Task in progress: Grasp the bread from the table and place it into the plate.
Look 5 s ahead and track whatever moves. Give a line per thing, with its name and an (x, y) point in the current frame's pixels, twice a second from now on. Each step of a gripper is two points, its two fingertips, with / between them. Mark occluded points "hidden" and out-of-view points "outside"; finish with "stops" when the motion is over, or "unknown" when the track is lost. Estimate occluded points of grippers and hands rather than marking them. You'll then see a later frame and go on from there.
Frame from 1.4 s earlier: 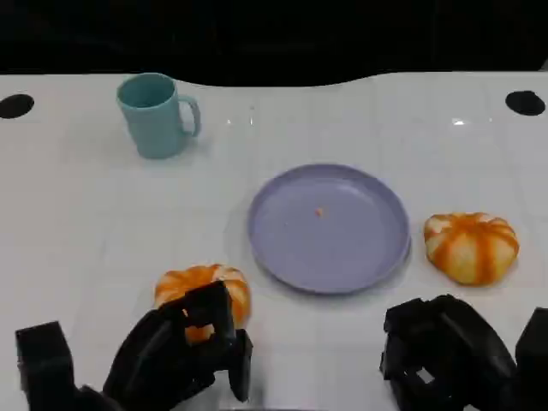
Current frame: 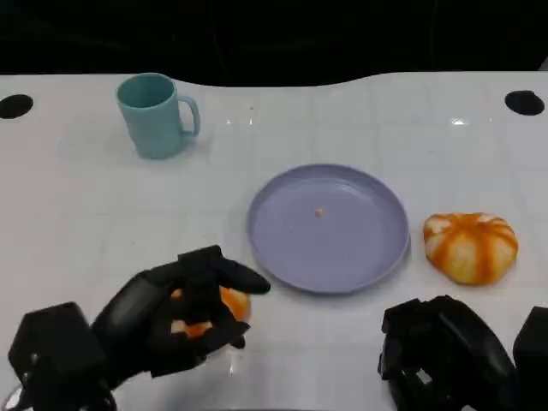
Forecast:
orange striped bread bun: (203, 307) (203, 307) (203, 307) (203, 307) (203, 307) (203, 307) (203, 307) (204, 295) (204, 289) (209, 279) (202, 253)
left gripper: (247, 326)/(267, 288) (229, 341)/(246, 271) (212, 356)/(225, 255) (227, 366)/(235, 257) (218, 362)/(243, 261) (211, 357)/(240, 265) (212, 343)/(232, 272) (218, 332)/(230, 271) (221, 325)/(230, 269) (225, 314)/(232, 260) (219, 291)/(227, 235)

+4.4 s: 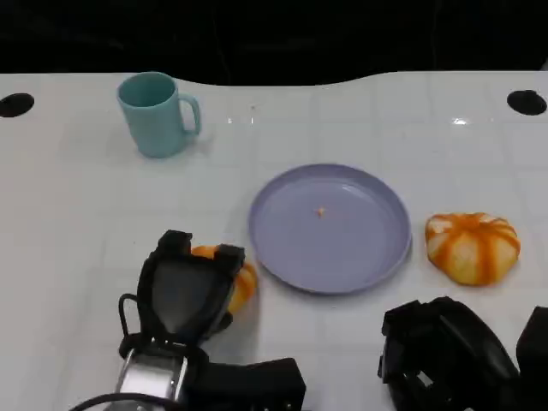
orange striped bread bun: (211, 285) (201, 255) (205, 245) (245, 219) (286, 218) (318, 222) (318, 241) stops
left gripper: (227, 319)/(234, 265) (218, 292)/(226, 236) (223, 285)/(230, 228) (258, 263)/(271, 204) (293, 259)/(312, 200) (321, 258)/(344, 197) (320, 271)/(340, 196) (323, 279)/(333, 193) (298, 294)/(309, 216) (280, 303)/(288, 271) (260, 347)/(270, 317)

